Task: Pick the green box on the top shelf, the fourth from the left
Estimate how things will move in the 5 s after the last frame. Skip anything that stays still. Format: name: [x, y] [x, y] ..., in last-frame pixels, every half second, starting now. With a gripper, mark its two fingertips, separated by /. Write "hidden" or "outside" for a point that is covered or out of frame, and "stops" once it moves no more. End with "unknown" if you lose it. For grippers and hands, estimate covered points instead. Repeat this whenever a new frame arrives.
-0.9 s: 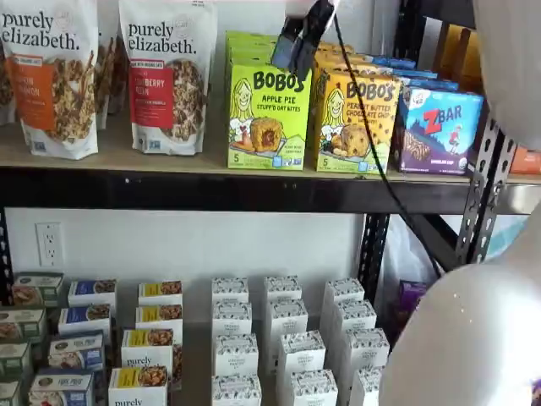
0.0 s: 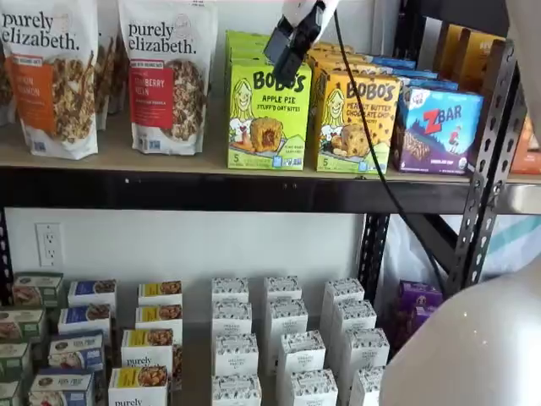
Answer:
white gripper with black fingers: [287, 85]/[279, 76] [282, 83]/[276, 73] [277, 81]/[273, 70] [275, 81]/[272, 68] [284, 90]/[279, 70] [293, 98]/[286, 73] [298, 101]/[287, 77] [294, 104]/[286, 79] [293, 106]/[287, 81] [291, 108]/[287, 85] [288, 109]/[287, 92]

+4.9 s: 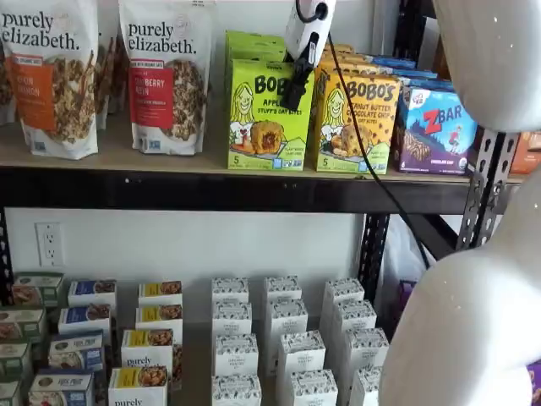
green Bobo's apple pie box: [269, 116] [269, 116] [269, 116] [269, 115] [270, 115] [272, 109] [276, 103] [290, 103] [305, 110] [311, 121] [311, 132]
white gripper with black fingers: [288, 109]/[287, 91] [288, 109]/[287, 96] [287, 108]/[286, 98] [288, 107]/[287, 99] [288, 107]/[287, 98] [289, 101]/[288, 93] [294, 94]/[293, 86] [309, 95]/[307, 86] [325, 103]/[323, 94] [331, 114]/[328, 104] [331, 125]/[329, 114]

